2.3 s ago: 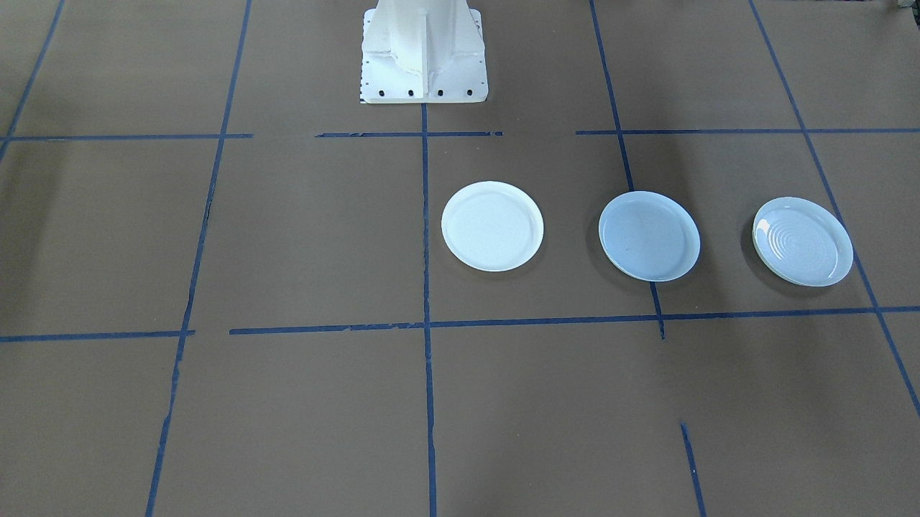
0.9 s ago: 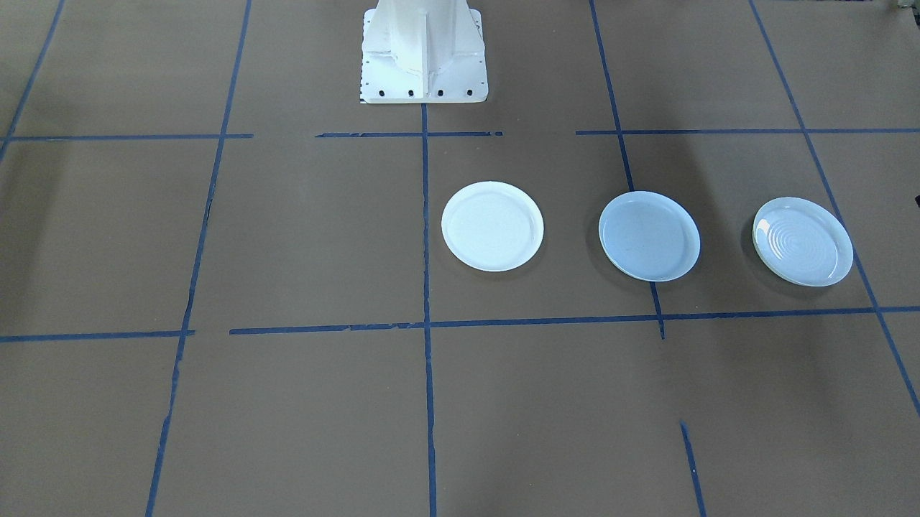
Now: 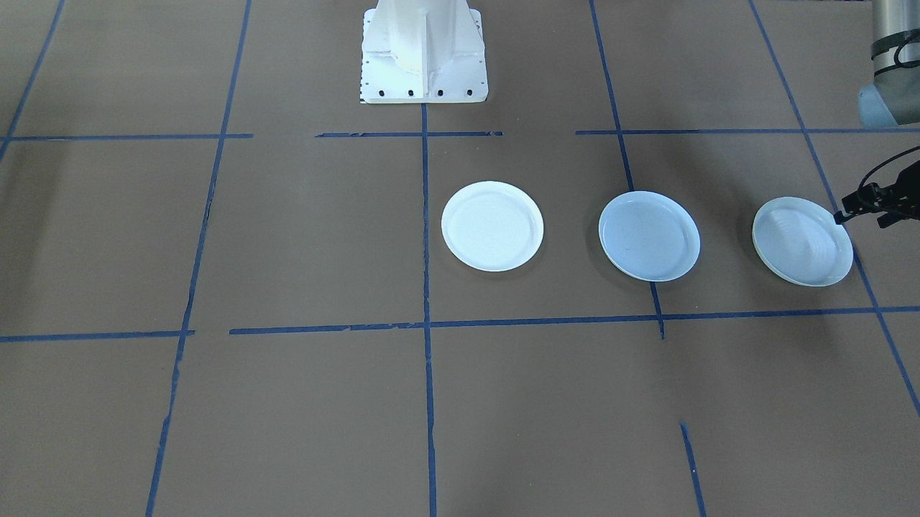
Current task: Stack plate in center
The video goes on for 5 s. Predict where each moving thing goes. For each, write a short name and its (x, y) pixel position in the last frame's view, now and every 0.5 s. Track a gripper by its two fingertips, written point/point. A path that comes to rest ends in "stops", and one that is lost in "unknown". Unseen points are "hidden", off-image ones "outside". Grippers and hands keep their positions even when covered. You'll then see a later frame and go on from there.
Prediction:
light blue plate: (802, 241) (802, 241) (802, 241) (802, 241) (796, 240) (771, 233) (746, 225) (716, 227) (686, 231) (655, 235) (650, 236)
black robot gripper: (837, 220)/(878, 224) (834, 222)/(868, 227) (831, 225)/(858, 229) (831, 230)/(848, 233) (827, 232)/(835, 235) (807, 225)/(814, 228) (787, 217)/(793, 220) (756, 216)/(765, 219) (721, 216)/(734, 219) (686, 217)/(703, 220) (631, 221)/(648, 222)

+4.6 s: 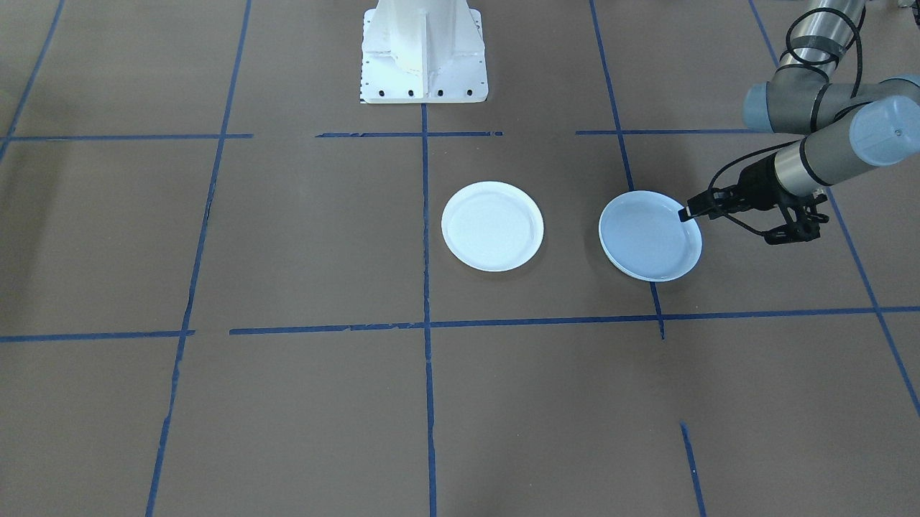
white plate: (492, 225) (492, 225) (492, 225) (490, 226) (485, 227) (484, 231) (502, 229) (532, 222) (571, 219) (614, 217) (655, 216)
black robot gripper: (680, 217)/(697, 220) (621, 222)/(638, 223) (562, 227)/(579, 226) (522, 230)/(537, 228) (527, 227)/(535, 228) (528, 221)/(534, 224) (547, 215)/(553, 218) (580, 209)/(586, 211) (619, 207)/(625, 210) (661, 207)/(666, 210) (702, 207)/(708, 210)

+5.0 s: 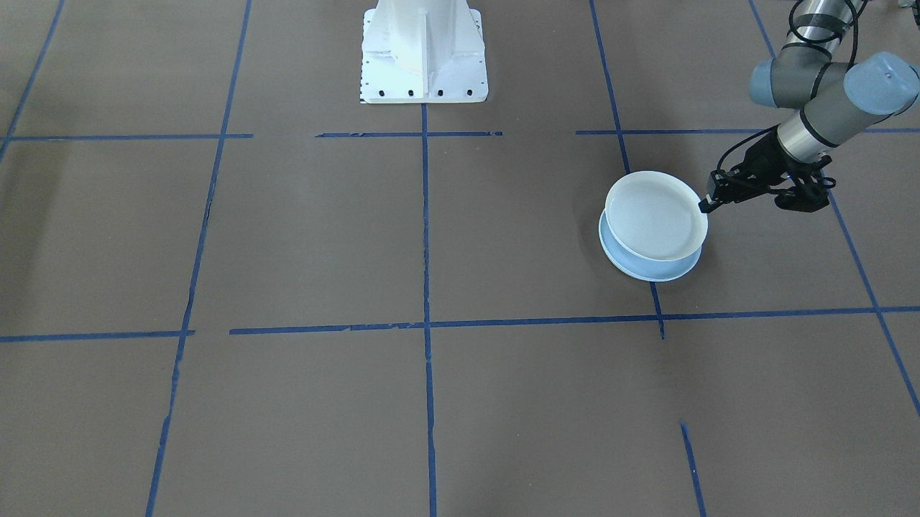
white plate: (655, 215) (653, 224) (651, 232) stops
black robot gripper: (701, 207)/(707, 210) (734, 207)/(753, 212) (767, 208)/(798, 214) outside outside outside outside outside outside outside outside

